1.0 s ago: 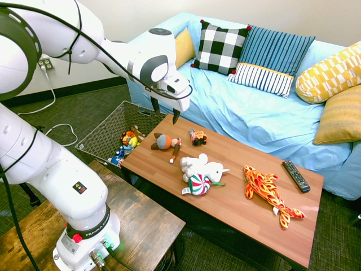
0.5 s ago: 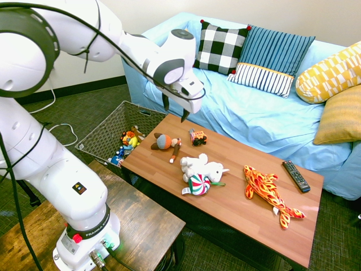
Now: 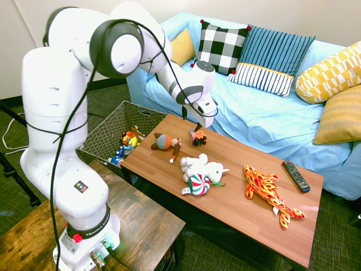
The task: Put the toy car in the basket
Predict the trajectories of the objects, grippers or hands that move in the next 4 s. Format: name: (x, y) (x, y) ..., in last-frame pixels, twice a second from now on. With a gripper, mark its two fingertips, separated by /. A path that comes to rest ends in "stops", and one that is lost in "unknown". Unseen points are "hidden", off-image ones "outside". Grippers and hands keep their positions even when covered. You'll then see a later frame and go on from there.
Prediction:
orange toy car: (198, 138) (198, 138) (198, 138) (198, 137) (196, 135) (191, 122) (167, 120) (137, 121) (120, 121)
gripper: (196, 132)/(186, 121) (201, 136)/(192, 126) (201, 139)/(193, 129) (202, 139)/(194, 129) (201, 138)/(195, 131) (199, 127)/(194, 122) (151, 97)/(145, 94) (121, 118)/(115, 116) (121, 116)/(115, 115)

